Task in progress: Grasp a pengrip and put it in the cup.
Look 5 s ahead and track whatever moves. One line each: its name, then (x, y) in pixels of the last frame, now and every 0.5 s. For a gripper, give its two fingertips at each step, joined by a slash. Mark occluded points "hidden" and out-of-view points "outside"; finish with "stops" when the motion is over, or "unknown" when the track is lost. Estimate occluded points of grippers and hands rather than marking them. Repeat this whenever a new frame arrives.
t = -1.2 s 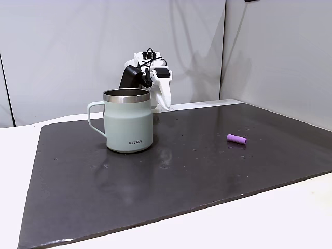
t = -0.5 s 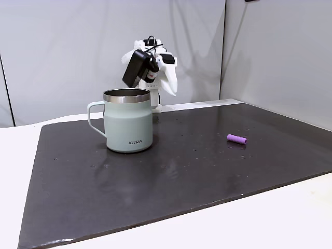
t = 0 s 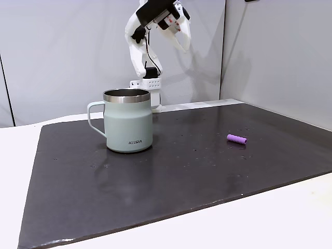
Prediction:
purple pen grip: (237, 139) (237, 139) (237, 139) (237, 139) (237, 139) (236, 139) (235, 139) (215, 111) (190, 75) (153, 62) (108, 64)
white robot gripper: (185, 52)/(188, 49) (200, 44)/(208, 42) (215, 59)/(226, 58) (224, 90)/(235, 89) (228, 123)/(239, 120) (231, 135)/(240, 132) (235, 142)/(240, 138) (215, 115)/(221, 111) (189, 79)/(196, 76) (151, 66)/(158, 64) (104, 67)/(110, 66)

